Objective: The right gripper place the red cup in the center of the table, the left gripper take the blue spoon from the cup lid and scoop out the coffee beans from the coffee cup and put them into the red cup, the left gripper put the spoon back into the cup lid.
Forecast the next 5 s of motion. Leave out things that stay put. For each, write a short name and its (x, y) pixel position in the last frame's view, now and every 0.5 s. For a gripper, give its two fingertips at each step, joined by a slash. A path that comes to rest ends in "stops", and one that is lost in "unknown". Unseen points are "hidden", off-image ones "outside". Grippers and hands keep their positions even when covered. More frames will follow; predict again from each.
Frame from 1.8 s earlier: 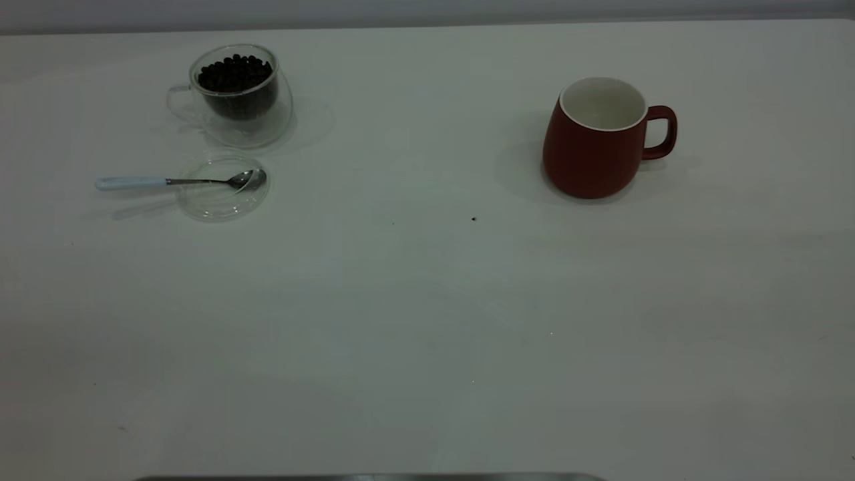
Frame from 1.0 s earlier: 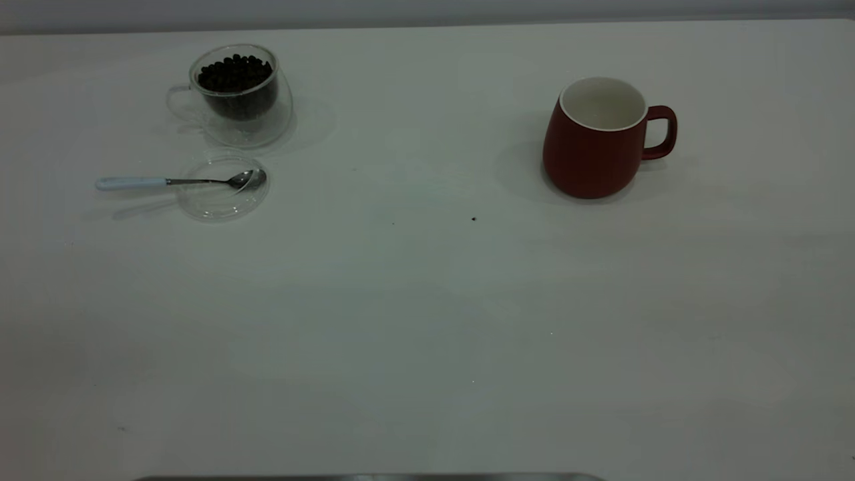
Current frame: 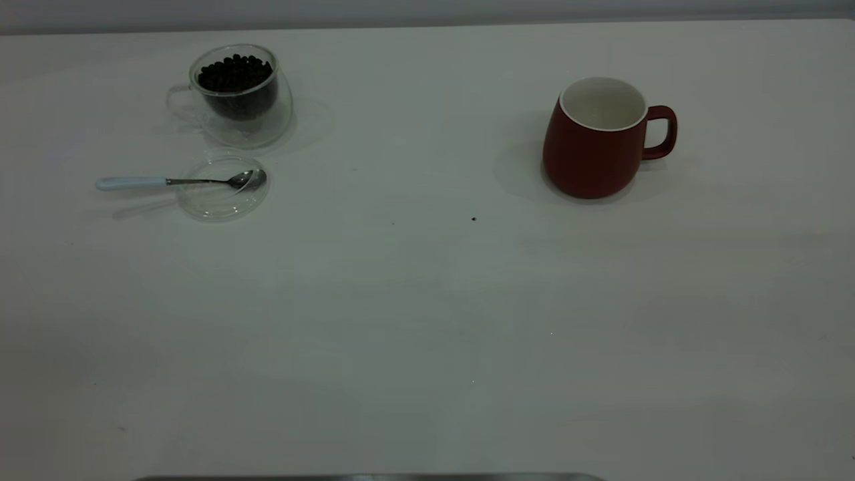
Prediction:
red cup: (603, 138) (603, 138) (603, 138) (603, 138) (603, 138) (597, 139) (588, 142) (583, 145) (576, 149) (550, 158) (499, 167)
robot's right gripper: outside outside outside outside outside (646, 83)/(684, 80) (633, 88)/(670, 89) (612, 65)/(647, 71) (575, 114)/(611, 112) (534, 141)/(573, 135) (460, 140)/(501, 131)

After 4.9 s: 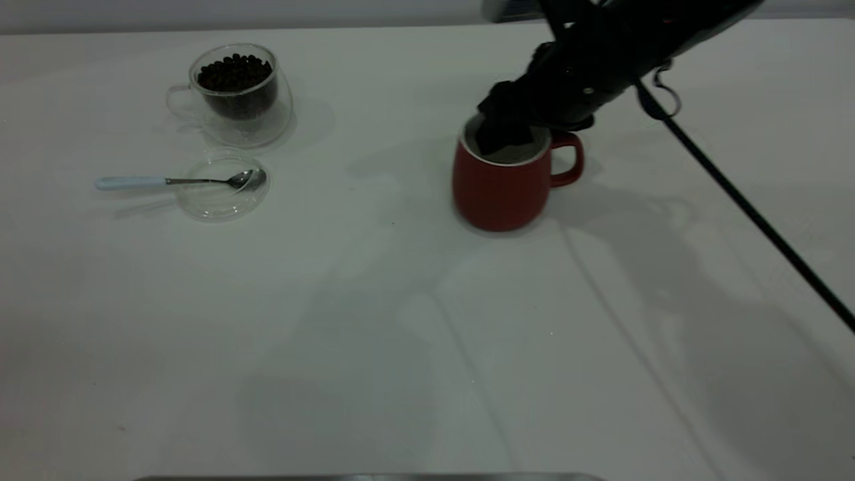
red cup: (512, 170) (457, 160) (425, 154) stops
robot's right gripper: (483, 143)/(525, 135) (405, 126)/(446, 117) (406, 124)/(445, 114) (414, 90)/(451, 70) (447, 38)/(477, 10) outside outside outside outside outside outside

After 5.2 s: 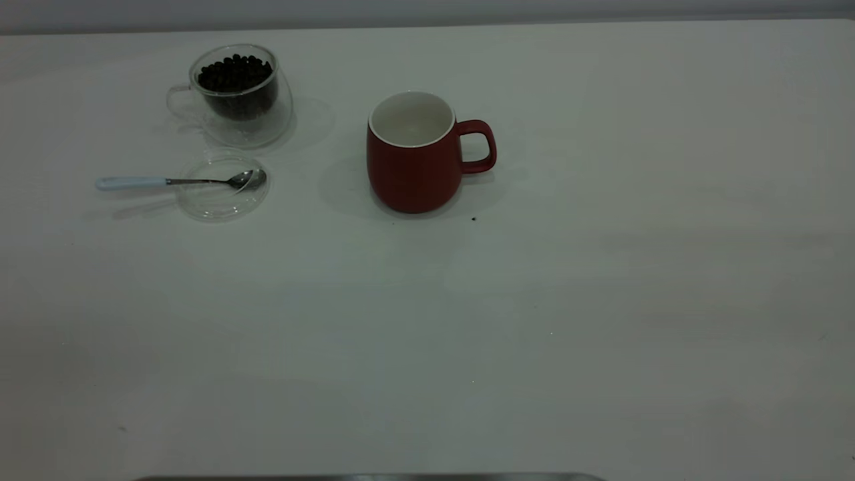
robot's left gripper: outside outside outside outside outside outside outside outside (48, 195)/(61, 163) (107, 200)/(122, 171) (130, 200)/(145, 171)

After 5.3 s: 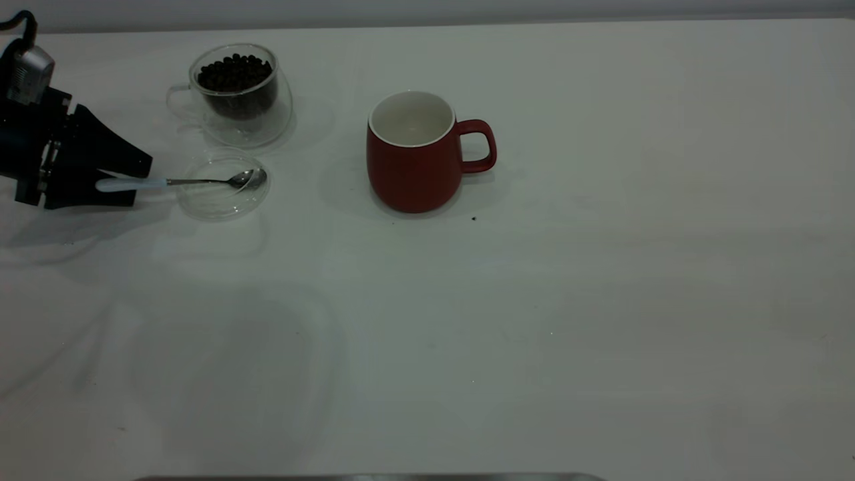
blue-handled spoon: (182, 180) (186, 179) (178, 174) (154, 152) (151, 83) (163, 58) (176, 33) (176, 40) (181, 60) (187, 69) (188, 69)
robot's left gripper: (130, 200)/(144, 171) (133, 193)/(140, 180) (124, 183)/(127, 176) (99, 165)/(101, 157) (93, 77)/(94, 69) (99, 18)/(99, 8) (129, 32)/(131, 24) (134, 58)/(137, 51) (135, 64)/(138, 57) (148, 82)/(151, 74) (149, 81)/(151, 72)

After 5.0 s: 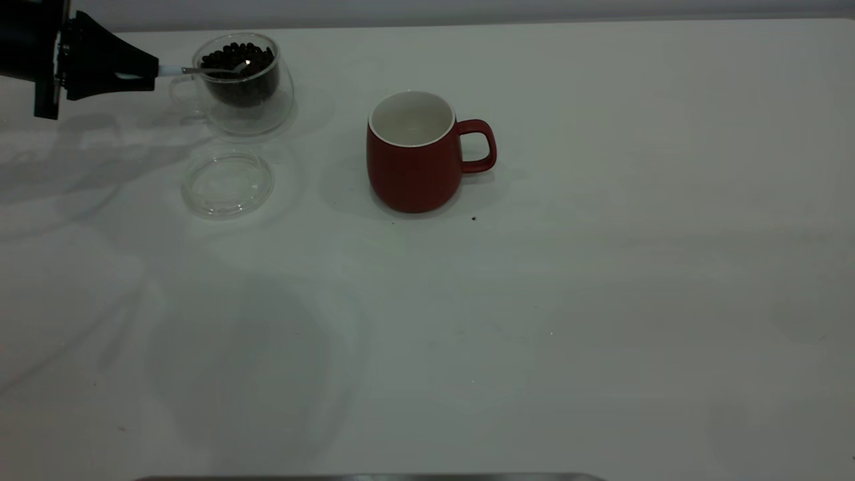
blue-handled spoon: (188, 69) (178, 61) (168, 52) (168, 57) (173, 60) (182, 61) (183, 45) (180, 17) (196, 16) (263, 22) (303, 32)
robot's left gripper: (150, 81)/(152, 72) (124, 63)/(124, 53) (119, 65)/(119, 54) (119, 65)/(120, 54) (121, 75)/(122, 64) (131, 75)/(132, 64) (146, 64)/(147, 53) (131, 26)/(132, 15) (149, 25)/(150, 14) (220, 29)/(222, 18) (255, 40)/(258, 29)

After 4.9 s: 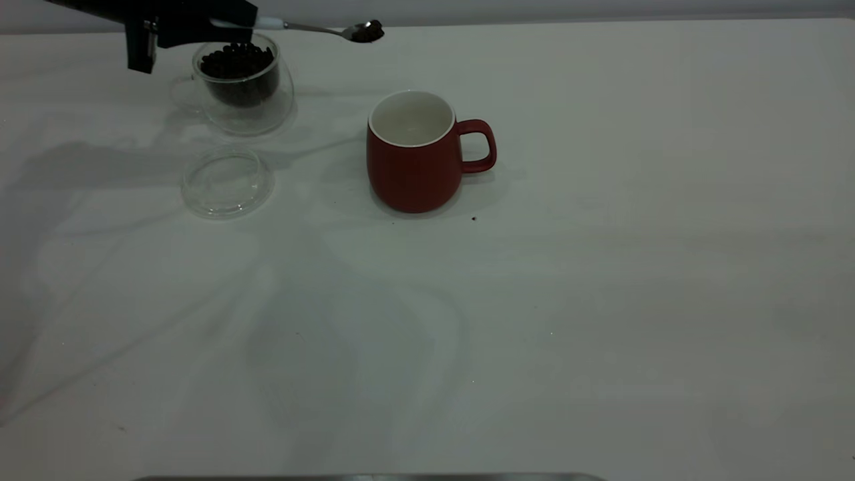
blue-handled spoon: (298, 27) (319, 48) (332, 75) (339, 85) (341, 84) (342, 79) (347, 65) hidden hidden hidden (164, 37)
robot's left gripper: (251, 33)/(253, 23) (269, 50)/(272, 40) (285, 71)/(289, 61) (288, 83)/(292, 76) (288, 83)/(291, 78) (289, 82)/(290, 79) (295, 66)/(298, 62) (269, 29)/(271, 22) outside outside (92, 63)/(96, 50)

